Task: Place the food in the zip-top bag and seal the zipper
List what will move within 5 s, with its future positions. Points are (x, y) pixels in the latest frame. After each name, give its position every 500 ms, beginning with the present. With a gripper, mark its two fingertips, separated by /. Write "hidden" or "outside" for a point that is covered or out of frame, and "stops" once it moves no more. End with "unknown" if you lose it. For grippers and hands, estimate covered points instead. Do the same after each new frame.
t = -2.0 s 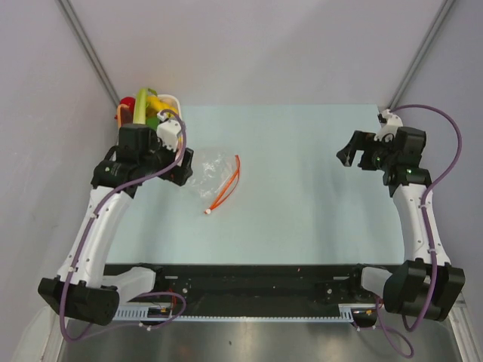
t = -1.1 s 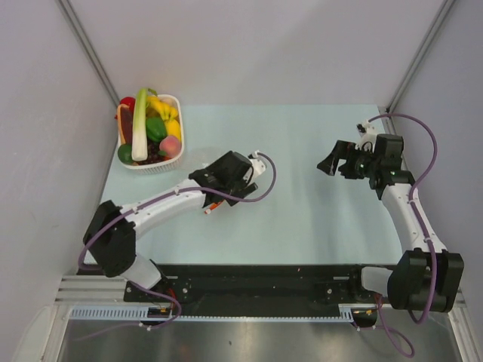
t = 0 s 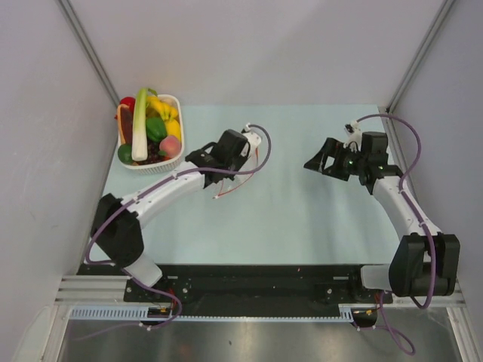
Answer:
clear zip-top bag with orange zipper: (229, 170) (247, 160) (260, 157) (264, 163) (267, 168) (274, 168) (271, 166) (265, 168) (261, 169) (259, 172) (249, 174)
pink peach: (171, 146) (171, 146) (171, 146) (171, 146) (171, 146) (171, 147) (171, 148) (171, 148) (170, 148) (175, 144) (219, 128)
robot's left gripper: (230, 166)/(230, 166) (245, 158)/(245, 158) (255, 156)/(255, 156) (235, 164)/(235, 164) (221, 162)/(241, 169) (163, 131)/(188, 135) (160, 145)/(185, 147) (161, 145)/(183, 146) (160, 145)/(182, 146) (164, 144)/(182, 145) (216, 129)/(234, 137)
robot's right gripper: (305, 165)/(322, 171) (283, 157)/(298, 160) (271, 159)/(275, 159) (287, 160)/(287, 160) (280, 167)/(280, 167) (288, 161)/(288, 161) (282, 163)/(282, 163) (277, 164)/(277, 164) (275, 164)/(275, 164) (271, 166)/(271, 166) (257, 167)/(257, 167)

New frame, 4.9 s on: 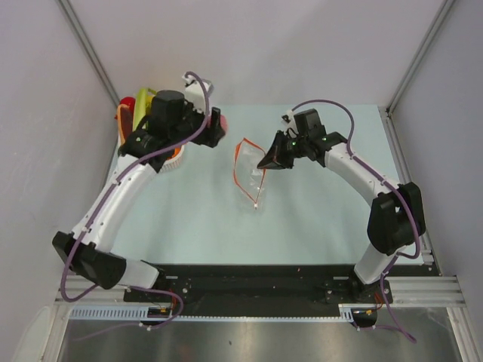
clear zip-top bag with orange zipper: (250, 173) (246, 178) (245, 180) (248, 177) (246, 176) (246, 166) (245, 182) (243, 183) stops
pink peach: (217, 125) (240, 155) (245, 165) (241, 168) (239, 169) (236, 173) (238, 188) stops
robot's left gripper: (205, 125)/(224, 132) (236, 165)/(254, 177) (219, 156)/(239, 168) (201, 155)/(222, 163) (229, 176)/(229, 176) (223, 163)/(223, 163) (160, 122)/(183, 125) (114, 129)/(134, 125) (108, 150)/(125, 147) (112, 151)/(131, 146) (116, 155)/(135, 149)
robot's right gripper: (259, 167)/(259, 167) (258, 169)/(258, 169) (260, 175)/(260, 175) (259, 169)/(259, 169) (260, 169)/(260, 169) (269, 164)/(269, 164) (261, 177)/(261, 177) (255, 176)/(255, 176) stops

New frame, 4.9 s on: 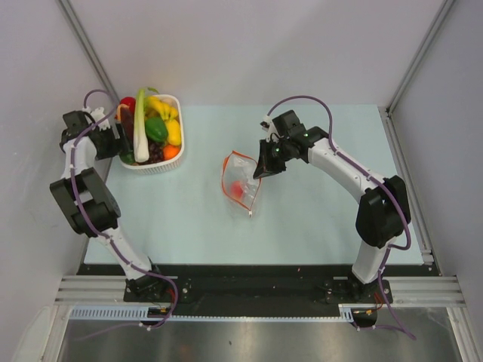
dark green avocado: (128, 155) (120, 149) (172, 125) (221, 139) (229, 163) (238, 188) (241, 196) stops
green bell pepper: (155, 129) (155, 129) hidden hidden hidden hidden hidden hidden hidden (161, 137) (174, 154)
robot's left gripper: (116, 154)/(135, 149) (116, 151)/(128, 147) (130, 122)/(144, 122) (239, 166)/(248, 177) (205, 129)/(227, 146) (164, 115)/(173, 141) (164, 125)/(162, 150) (166, 128)/(162, 149) (163, 133)/(161, 143) (161, 127)/(159, 137) (163, 130)/(161, 141)

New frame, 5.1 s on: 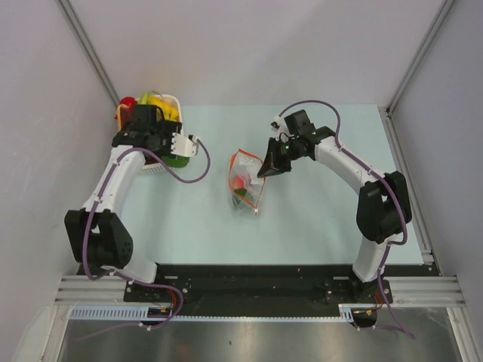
clear zip-top bag with orange zipper: (247, 182) (248, 182) (249, 182) (249, 182) (249, 182) (249, 183) (249, 183) (250, 184) (248, 186) (249, 189) (253, 203)
pink peach: (239, 183) (240, 183) (241, 183) (241, 183) (241, 183) (241, 183) (241, 183) hidden hidden hidden (239, 210)
dark green avocado: (241, 196) (242, 195) (242, 195) (242, 195) (242, 195) (242, 196) (243, 197) (244, 198) (244, 199) hidden (253, 229)
green bell pepper: (176, 157) (178, 195) (175, 196) (172, 198) (171, 203) (175, 199) (204, 183) (255, 180) (244, 187) (243, 191) (254, 212)
robot's left gripper: (163, 126)/(162, 146) (180, 154)/(184, 178) (180, 186)/(188, 207) (178, 181)/(189, 199) (173, 194)/(185, 213) (170, 195)/(180, 213) (207, 154)/(214, 171) (251, 175)/(257, 193) (242, 168)/(246, 196) (236, 207)/(234, 213) (251, 201)/(251, 201)

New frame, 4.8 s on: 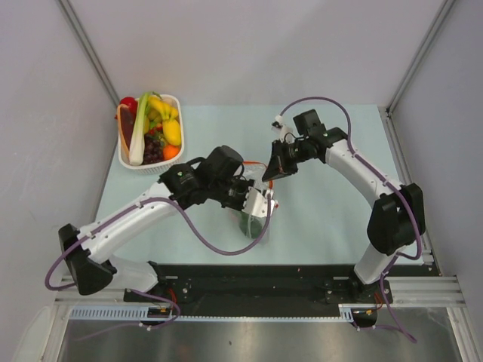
yellow mango: (172, 132) (172, 132) (172, 132) (173, 132) (174, 133) (174, 133) (173, 132) (172, 139) (218, 151) (241, 190) (234, 213)
robot's left gripper: (252, 199)/(252, 199) (236, 172)/(240, 198) (167, 124)/(188, 127) (160, 130)/(177, 129) (161, 133)/(178, 133) (165, 133)/(183, 131) (165, 135)/(180, 132) (164, 143)/(179, 139) (209, 140)/(222, 152) (250, 173)/(251, 197) (217, 153)/(225, 181)
robot's right gripper: (264, 179)/(264, 179) (268, 180)/(268, 180) (268, 181)/(268, 181) (268, 182)/(268, 182) (267, 183)/(267, 183) (267, 184)/(267, 184) (268, 184)/(268, 184) (267, 184)/(267, 184) (258, 185)/(258, 185) (255, 185)/(255, 185) (254, 187)/(254, 187)

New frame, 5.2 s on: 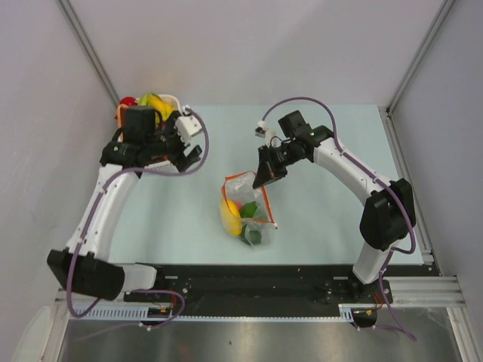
bunch of purple grapes: hidden (152, 150) (152, 150) (153, 150) (155, 150) (159, 140) (183, 122) (219, 144) (233, 183) (238, 206) (236, 212)
robot's left gripper: (188, 137)/(201, 159) (160, 144)/(169, 157) (151, 145)/(155, 163) (149, 150)/(149, 154) (153, 145)/(153, 145) (157, 123)/(157, 123) (172, 96)/(172, 96) (208, 109)/(208, 109) (235, 170)/(235, 170) (235, 176)/(239, 200) (181, 129)/(199, 143)
robot's right gripper: (254, 187)/(254, 187) (254, 187)/(254, 187) (254, 188)/(254, 188) (255, 187)/(255, 187) (256, 187)/(256, 187) (256, 187)/(256, 187) (254, 187)/(254, 187) (248, 188)/(248, 188) stops

